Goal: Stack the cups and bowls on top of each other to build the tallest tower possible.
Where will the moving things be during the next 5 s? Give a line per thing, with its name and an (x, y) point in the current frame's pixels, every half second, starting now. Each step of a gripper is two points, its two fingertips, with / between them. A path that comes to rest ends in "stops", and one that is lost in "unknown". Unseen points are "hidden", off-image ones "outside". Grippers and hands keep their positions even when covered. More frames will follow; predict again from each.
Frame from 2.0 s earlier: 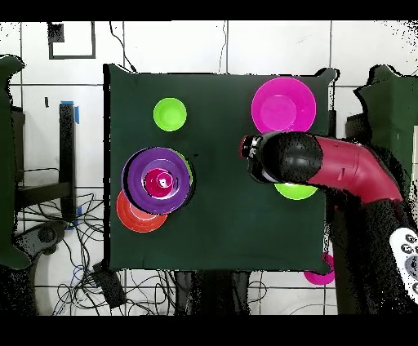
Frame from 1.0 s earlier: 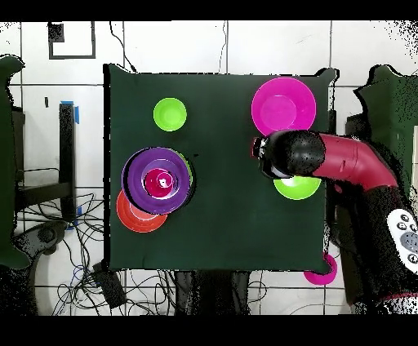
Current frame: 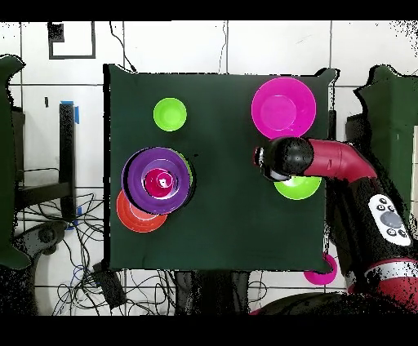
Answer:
green bowl: (297, 176) (297, 176) (297, 176) (297, 176) (296, 176) (286, 175) (289, 174) (296, 174) (296, 172) (278, 172) (287, 169)
gripper: (262, 158)/(272, 159) (268, 158)/(268, 158) (263, 156)/(276, 158) (268, 160)/(281, 161) (270, 165)/(282, 167) (262, 171)/(266, 172) (265, 170)/(266, 170) (273, 170)/(273, 170) (275, 170)/(275, 170) (267, 169)/(280, 170) (265, 168)/(278, 169)

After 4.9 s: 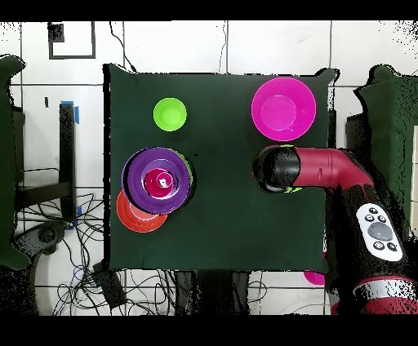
green bowl: (287, 169) (288, 169) (282, 168) (288, 174) (295, 175) (301, 172) (313, 180) (311, 175) (300, 161) hidden (293, 145)
gripper: (265, 168)/(278, 169) (261, 167)/(273, 168) (251, 173)/(263, 174) (259, 180)/(270, 180) (267, 176)/(274, 176) (278, 174)/(280, 174) (290, 181)/(290, 181) (290, 181)/(290, 181) (273, 167)/(273, 167) (262, 155)/(262, 155) (264, 152)/(264, 152)

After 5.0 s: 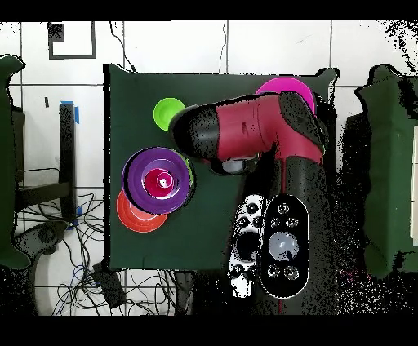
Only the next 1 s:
gripper: (264, 152)/(264, 152) (265, 144)/(265, 144) (257, 140)/(257, 140)

